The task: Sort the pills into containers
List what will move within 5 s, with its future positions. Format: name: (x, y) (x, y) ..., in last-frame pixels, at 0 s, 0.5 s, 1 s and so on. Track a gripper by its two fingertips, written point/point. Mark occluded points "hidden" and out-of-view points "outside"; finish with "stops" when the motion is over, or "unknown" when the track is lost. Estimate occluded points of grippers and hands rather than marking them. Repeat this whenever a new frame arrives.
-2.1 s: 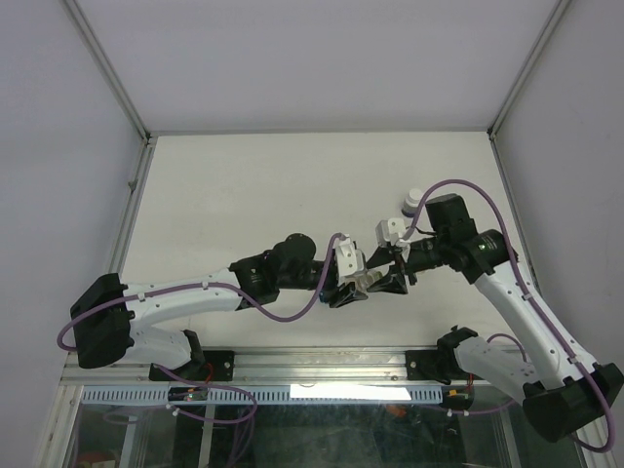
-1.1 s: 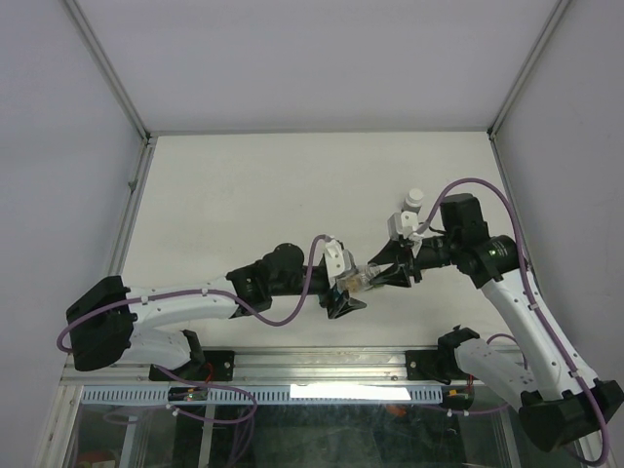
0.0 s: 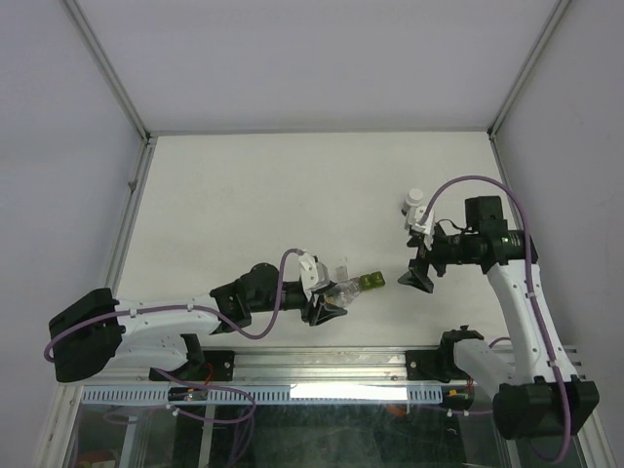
orange bottle cap: hidden (419, 265) (419, 265) (419, 265) hidden hidden hidden (354, 285) (353, 288) (351, 290) (350, 285)
robot's right gripper: (399, 279)/(407, 245) (428, 278)/(430, 246) (426, 272)/(424, 242) (420, 275)/(418, 254) (418, 274)/(417, 260) (404, 269)/(404, 257) (362, 282)/(358, 267) (353, 295)/(348, 280) (350, 301)/(344, 286) stops

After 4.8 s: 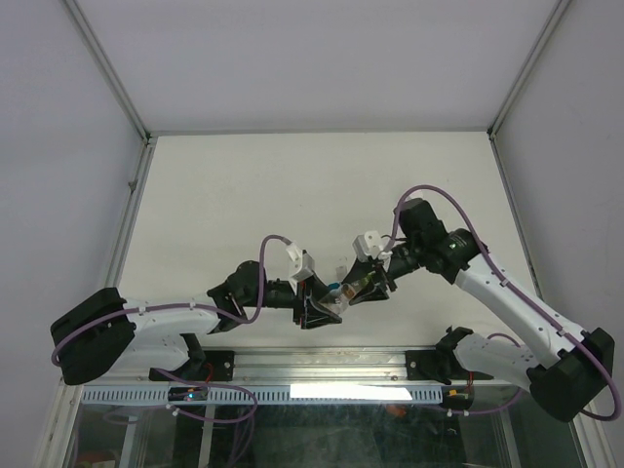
clear pill bottle: (337, 300) (336, 287) (335, 279) (335, 283) (338, 296) (338, 299) (338, 292) (336, 276) (334, 281) (337, 296) (336, 294)
orange bottle cap: (351, 290) (347, 274) (344, 267) (345, 275) (348, 289) (349, 293) (348, 283) (345, 263) (342, 272) (346, 290) (345, 286)
robot's left gripper: (341, 300)/(342, 316) (335, 286)/(341, 302) (337, 266)/(346, 282) (342, 288)/(345, 307) (344, 300)/(345, 318) (344, 299)/(345, 317) (344, 298)/(346, 315) (336, 272)/(345, 288) (337, 279)/(344, 296) (341, 298)/(342, 315) (343, 297)/(343, 315)
robot's right gripper: (347, 301)/(342, 287) (342, 289)/(342, 277) (346, 269)/(355, 249) (369, 293)/(357, 253) (355, 299)/(344, 275) (353, 305)/(341, 282) (350, 302)/(343, 287) (342, 276)/(346, 261) (362, 286)/(360, 249) (354, 306)/(339, 275) (346, 301)/(339, 286)

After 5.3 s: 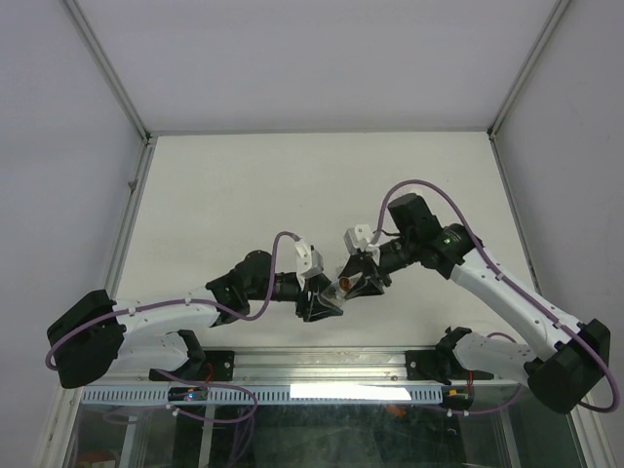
clear pill bottle: (335, 292) (333, 277) (332, 281) (335, 297) (341, 303) (340, 297) (341, 285) (346, 287) (348, 311) stops
orange bottle cap: (344, 283) (339, 265) (338, 272) (342, 290) (349, 295) (349, 288) (349, 275) (354, 278) (358, 304) stops
robot's left gripper: (341, 292)/(343, 309) (335, 269)/(345, 283) (335, 281)/(341, 298) (340, 301)/(341, 319) (347, 306)/(347, 323) (346, 306)/(347, 323) (342, 286)/(351, 300) (346, 287)/(354, 302) (354, 315)/(354, 333) stops
robot's right gripper: (343, 296)/(339, 281) (340, 273)/(343, 257) (361, 290)/(356, 252) (362, 302)/(347, 264) (353, 311)/(339, 285) (349, 306)/(342, 292) (346, 284)/(346, 273) (365, 275)/(365, 240) (371, 318)/(352, 280) (365, 318)/(349, 292) (359, 317)/(348, 297)

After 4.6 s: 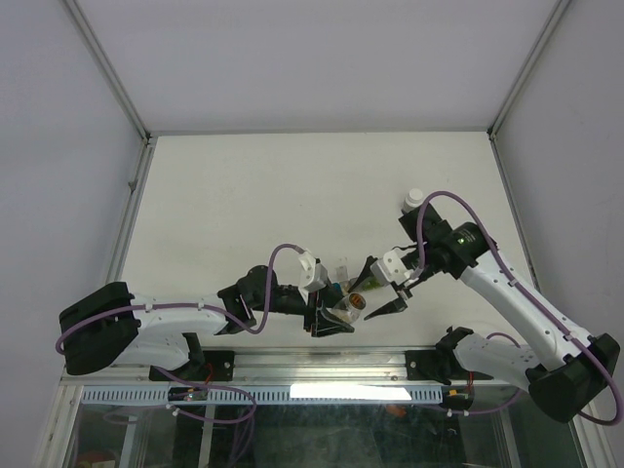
clear pill bottle: (348, 309) (348, 310) (345, 300) (344, 288) (348, 285) (373, 256) (380, 217) (377, 186) (378, 179) stops
orange bottle cap: (357, 301) (358, 303) (355, 292) (353, 279) (358, 275) (387, 246) hidden hidden hidden hidden (380, 168)
robot's left gripper: (355, 309)/(354, 327) (355, 310)/(354, 328) (352, 306)/(354, 323) (347, 287)/(355, 302) (345, 275)/(359, 303) (324, 277)/(339, 304) (306, 276)/(326, 301) (297, 278)/(317, 302) (298, 279)/(317, 305) (307, 287)/(320, 317) (305, 277)/(321, 310)
robot's right gripper: (363, 318)/(349, 293) (358, 315)/(348, 298) (354, 309)/(347, 293) (348, 287)/(345, 273) (354, 285)/(351, 271) (375, 260)/(377, 247) (390, 210)/(399, 200) (375, 174)/(384, 166) (367, 177)/(387, 162) (356, 213)/(368, 188) (356, 252)/(358, 225)

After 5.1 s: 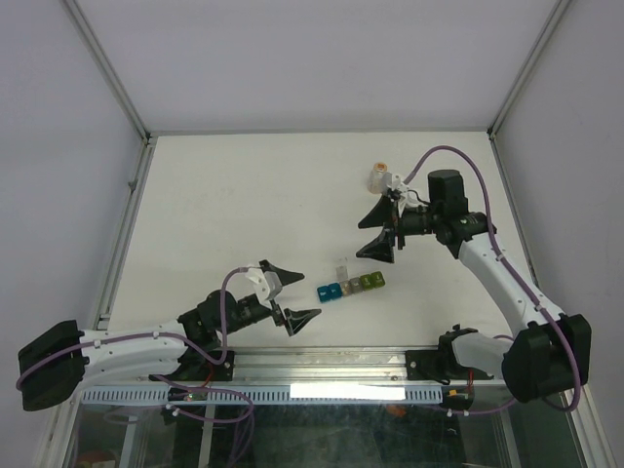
robot's left gripper: (304, 276)/(321, 309) (307, 281)/(322, 314) (312, 282)/(326, 314) (316, 280)/(327, 304) (326, 283)/(334, 302) (329, 287)/(334, 299) (329, 287)/(334, 299) (329, 286)/(334, 299) (330, 286)/(334, 299) (330, 287)/(335, 299) (329, 278)/(340, 308)
robot's right gripper: (356, 252)/(358, 225) (355, 253)/(358, 230) (353, 253)/(358, 234) (349, 256)/(355, 238) (352, 251)/(358, 242) (351, 252)/(354, 249) (342, 266)/(343, 265) (344, 286)/(344, 285) (346, 284)/(347, 283) (345, 286)/(345, 286) (361, 255)/(363, 247)

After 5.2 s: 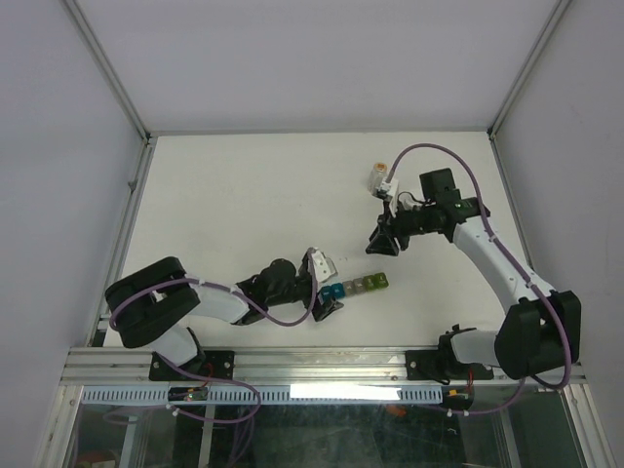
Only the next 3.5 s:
robot's left gripper: (329, 274)/(343, 304) (318, 226)/(336, 250) (291, 152)/(309, 182) (264, 168)/(282, 202) (256, 176)/(276, 212) stops
robot's right gripper: (366, 250)/(369, 240) (400, 228)/(421, 199) (456, 175)/(511, 146) (456, 184)/(510, 158) (455, 173)/(505, 152) (454, 172)/(503, 152) stops

